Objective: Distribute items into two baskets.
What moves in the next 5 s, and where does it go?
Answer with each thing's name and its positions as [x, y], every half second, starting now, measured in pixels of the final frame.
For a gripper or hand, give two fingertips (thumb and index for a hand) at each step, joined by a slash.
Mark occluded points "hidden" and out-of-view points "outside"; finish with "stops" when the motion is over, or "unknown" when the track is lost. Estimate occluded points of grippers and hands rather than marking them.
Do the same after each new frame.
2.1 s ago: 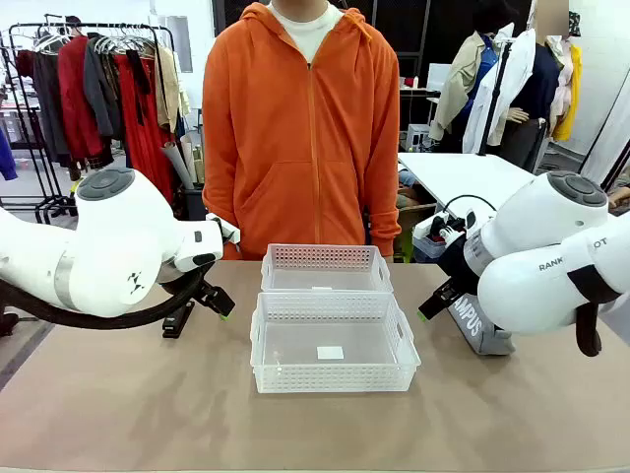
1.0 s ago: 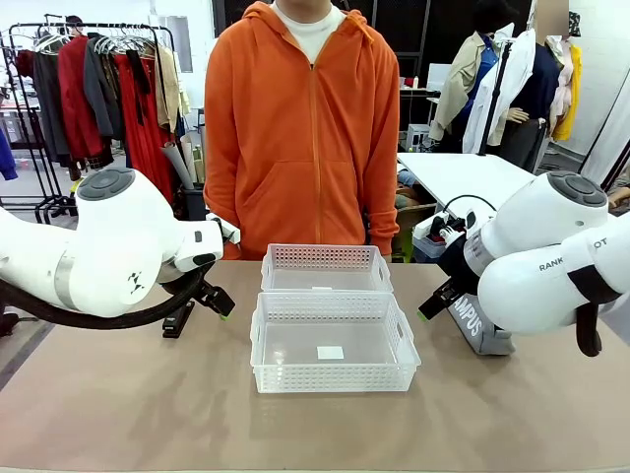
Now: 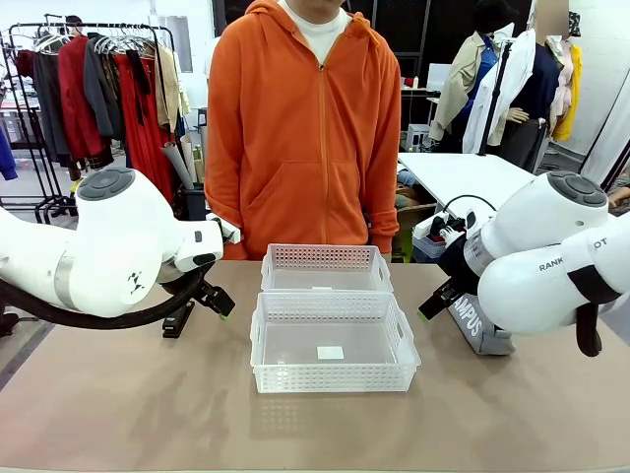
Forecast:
robot's left gripper: [226, 315]/[193, 296] [226, 315]/[193, 296] [226, 315]/[193, 296] [233, 305]/[200, 291] [246, 265]/[215, 271] [248, 261]/[218, 270] [251, 237]/[226, 258] [241, 164]/[231, 208] [238, 129]/[238, 181] [236, 137]/[233, 189] [227, 122]/[228, 174]
robot's right gripper: [450, 294]/[422, 316] [449, 305]/[419, 323] [451, 298]/[419, 305] [438, 290]/[405, 289] [420, 283]/[389, 268] [417, 280]/[386, 265] [407, 280]/[381, 253] [397, 249]/[379, 208] [397, 239]/[383, 195] [392, 194]/[388, 144] [400, 174]/[401, 121]

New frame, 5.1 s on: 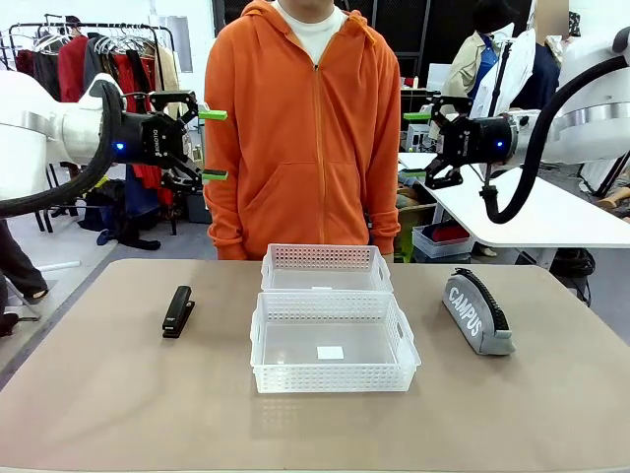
hand on the right: outside outside outside [383, 238]/[386, 249] [401, 211]/[437, 226] [397, 228]/[433, 248] [394, 229]/[432, 252] [396, 230]/[433, 254] stops
robot's right gripper: [404, 171]/[406, 118] [412, 163]/[416, 109] [412, 163]/[416, 109] [412, 163]/[416, 110] [412, 163]/[416, 110] [412, 163]/[416, 110] [412, 163]/[416, 110] [412, 163]/[416, 110] [412, 163]/[416, 110] [412, 165]/[416, 111] [443, 195]/[420, 155]

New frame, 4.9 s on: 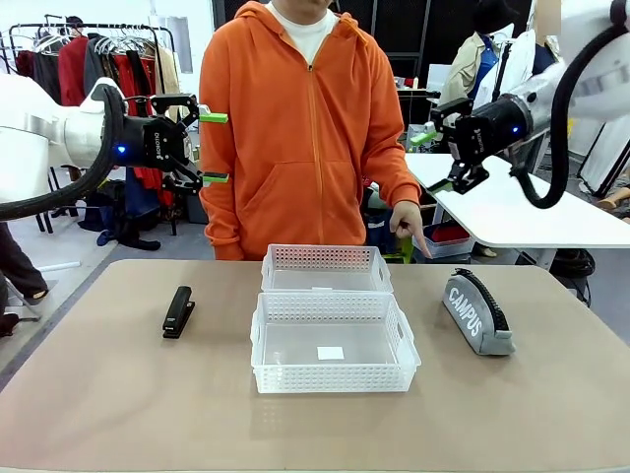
gray CAMPUS pencil case: [477, 313] [477, 313] [477, 313] [477, 313] [477, 313] [477, 313] [477, 314] [477, 314] [475, 306] [469, 268] [461, 215]
hand on the right: [392, 232]/[430, 257] [391, 231]/[428, 257] [392, 231]/[429, 257] [392, 231]/[430, 257] [392, 231]/[429, 257] [393, 233]/[430, 258] [393, 233]/[430, 258] [394, 233]/[430, 258] [391, 231]/[427, 257] [386, 232]/[418, 254] [380, 236]/[408, 250]
robot's right gripper: [432, 192]/[415, 147] [497, 210]/[460, 195] [508, 245]/[470, 239] [508, 248]/[470, 243] [503, 269]/[467, 269] [512, 292]/[475, 290] [501, 300]/[465, 299] [489, 307]/[471, 307] [482, 301]/[478, 301] [484, 264]/[480, 264] [472, 204]/[467, 202]

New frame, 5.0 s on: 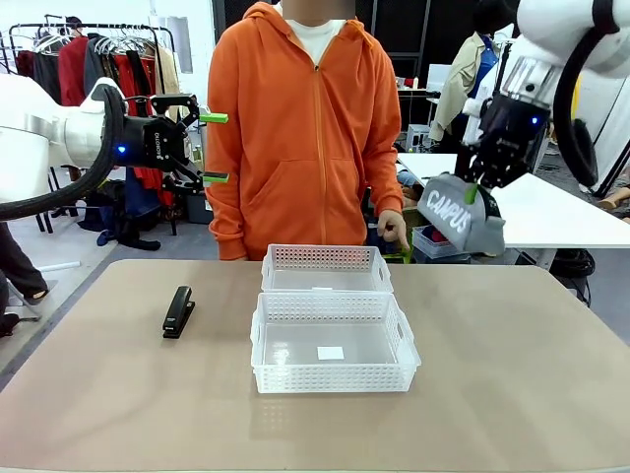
gray CAMPUS pencil case: [461, 215] [457, 175] [458, 164] [460, 160] [462, 158] [462, 158] [462, 158] [461, 157] [457, 155] [425, 162] [391, 181]
hand on the right: [380, 236]/[408, 250] [382, 257]/[393, 268] [383, 247]/[392, 259] [384, 228]/[395, 244] [382, 212]/[391, 232] [374, 212]/[380, 234] [366, 214]/[373, 237] [361, 216]/[367, 239] [362, 217]/[367, 238] [361, 215]/[363, 234] [359, 212]/[357, 230]
robot's right gripper: [472, 204]/[467, 202] [467, 160]/[463, 158] [475, 146]/[471, 144] [473, 147]/[469, 145] [473, 147]/[469, 145] [473, 147]/[469, 145] [473, 147]/[469, 145] [473, 148]/[469, 147] [473, 150]/[470, 150] [438, 151]/[437, 152] [402, 172]/[401, 173]

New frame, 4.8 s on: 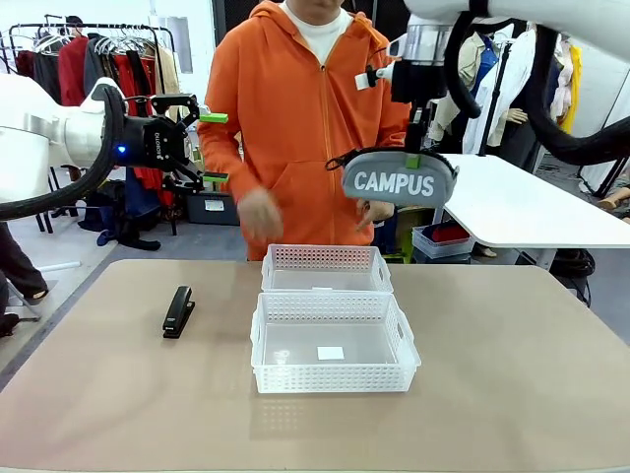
gray CAMPUS pencil case: [399, 177] [379, 187] [366, 193] [365, 194] [365, 194] [365, 194] [365, 194] [364, 194] [364, 194] [355, 197] [335, 215]
hand on the left: [279, 215]/[279, 236] [294, 184]/[286, 162] [308, 154]/[294, 105] [306, 145]/[291, 96] [304, 143]/[288, 94] [300, 154]/[287, 115] [292, 183]/[286, 172] [285, 213]/[286, 229] [283, 223]/[287, 252] stops
robot's right gripper: [414, 166]/[413, 167] [386, 179]/[386, 180] [380, 183]/[379, 184] [380, 184]/[379, 185] [380, 184]/[379, 185] [380, 184]/[379, 185] [380, 184]/[379, 185] [380, 184]/[379, 185] [380, 184]/[379, 185] [373, 186]/[372, 187] [349, 204]/[349, 206]

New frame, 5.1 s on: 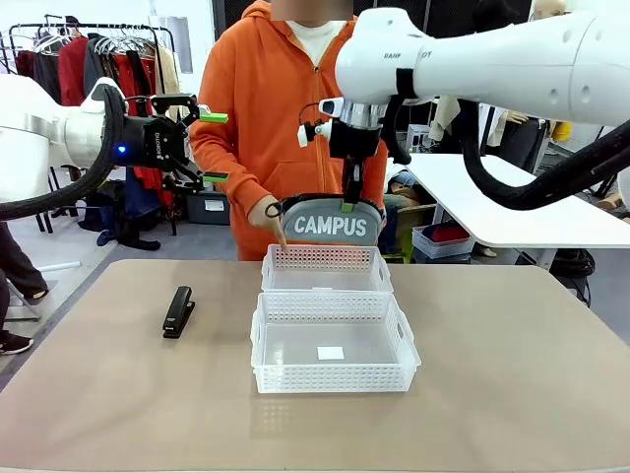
gray CAMPUS pencil case: [331, 220] [332, 245] [334, 269] [337, 281] stops
robot's right gripper: [346, 210]/[346, 211] [343, 241]/[344, 243] [347, 257]/[347, 259] [350, 272]/[350, 274] [351, 268]/[351, 276] [353, 256]/[352, 272] [354, 243]/[352, 260] [354, 234]/[350, 249] [355, 237]/[351, 252] [391, 216]/[380, 219] [421, 188]/[405, 165]

